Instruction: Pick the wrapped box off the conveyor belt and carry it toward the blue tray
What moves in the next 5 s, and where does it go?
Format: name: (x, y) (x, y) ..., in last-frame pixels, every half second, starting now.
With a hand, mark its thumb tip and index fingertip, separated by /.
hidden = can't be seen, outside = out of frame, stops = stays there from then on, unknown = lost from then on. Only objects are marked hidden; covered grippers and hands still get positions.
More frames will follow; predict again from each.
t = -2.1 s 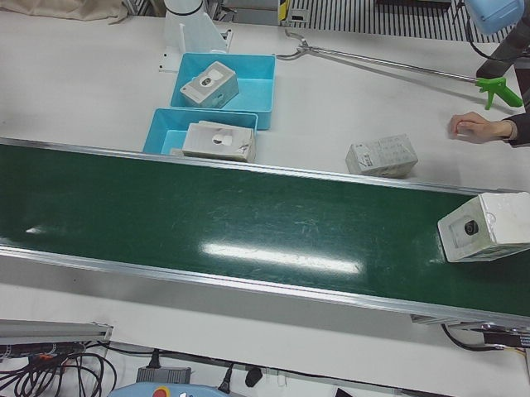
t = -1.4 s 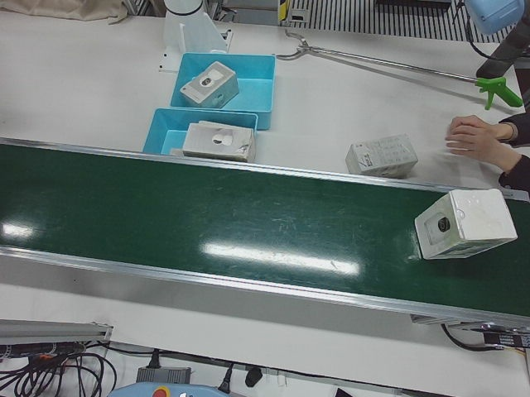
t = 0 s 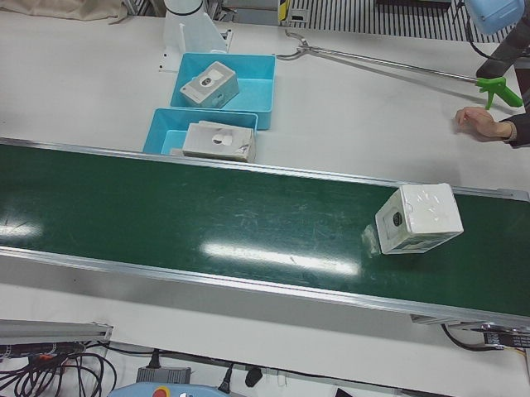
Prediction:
white plastic-wrapped box: (418, 218) (408, 217) (395, 216) (376, 214) (358, 211) (340, 209) (322, 207) (304, 206) (287, 204) (271, 202) (253, 200)
human hand on the left: (465, 114)/(460, 123) (465, 119)/(460, 128) (466, 124)/(461, 130) (470, 128)/(465, 127) (475, 132)/(470, 124) (476, 133)/(469, 122) (478, 134)/(467, 120) (479, 134)/(466, 119) (478, 133)/(465, 119) (478, 132)/(464, 119) (480, 128)/(470, 117)
human hand on the right: outside outside outside outside (497, 147)/(459, 162) (491, 153)/(459, 164) (483, 161)/(459, 166) (478, 166)/(459, 167) (480, 163)/(459, 165) (482, 160)/(459, 163) (484, 158)/(461, 160)

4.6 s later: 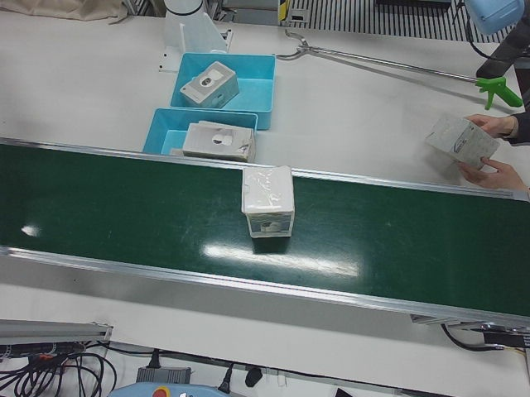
white plastic-wrapped box: (268, 202) (250, 200) (236, 198) (223, 196) (206, 194) (190, 193) (176, 191) (163, 189) (148, 188) (132, 186) (117, 184)
white printed carton: (462, 141) (467, 139) (467, 140) (467, 142) (469, 143) (471, 144) (473, 144) (473, 144) (471, 143) (467, 142) (464, 141)

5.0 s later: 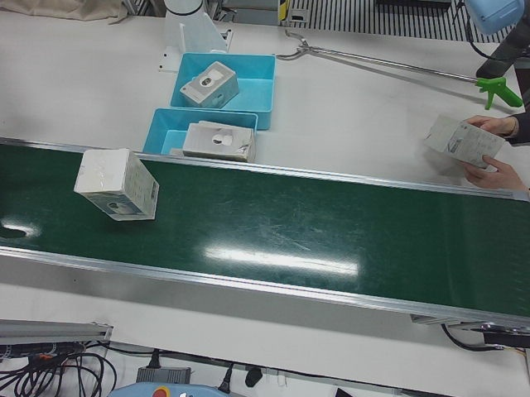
white plastic-wrapped box: (118, 184) (105, 183) (91, 181) (76, 179) (62, 178) (49, 176) (38, 175) (27, 173) (19, 167) (17, 150) (31, 128)
white printed carton: (464, 141) (471, 141) (475, 142) (478, 142) (474, 141) (470, 139) (470, 139) (470, 139) (468, 139) (461, 138) (458, 138)
white five-fingered robot hand: outside outside outside outside outside outside outside outside (22, 129)/(15, 196) (19, 113)/(11, 170) (33, 93)/(26, 140)
human hand on the left: (479, 129)/(464, 122) (477, 128)/(455, 131) (480, 128)/(458, 132) (484, 129)/(468, 126) (483, 127)/(469, 124) (482, 126)/(471, 121) (482, 127)/(471, 122) (482, 127)/(471, 124) (481, 128)/(470, 124) (479, 128)/(468, 122) (478, 128)/(467, 121)
human hand on the right: (484, 157)/(464, 165) (482, 160)/(460, 162) (482, 161)/(463, 158) (484, 162)/(471, 155) (485, 160)/(470, 156) (486, 158)/(468, 157) (486, 158)/(467, 157) (485, 157)/(466, 157) (484, 158)/(463, 159) (480, 161)/(458, 164) (480, 162)/(455, 168)

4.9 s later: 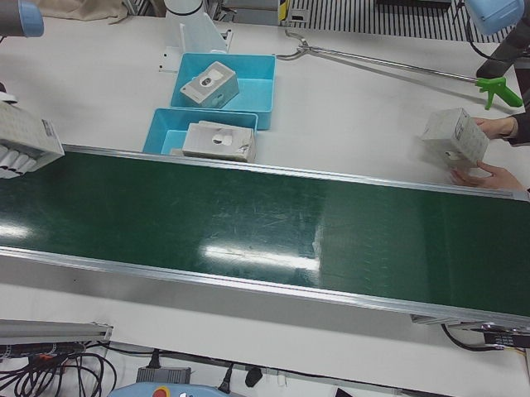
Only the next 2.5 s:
white plastic-wrapped box: (17, 137) (75, 102) (121, 81) (149, 78) (165, 91) (173, 101)
white printed carton: (455, 138) (464, 136) (470, 135) stops
white five-fingered robot hand: (16, 101)/(7, 150) (82, 69)/(79, 113) (132, 50)/(133, 91) (158, 50)/(162, 89) (161, 39)/(169, 95) (160, 32)/(170, 99)
human hand on the right: (478, 164)/(455, 169) (487, 156)/(457, 165) (493, 152)/(457, 163) stops

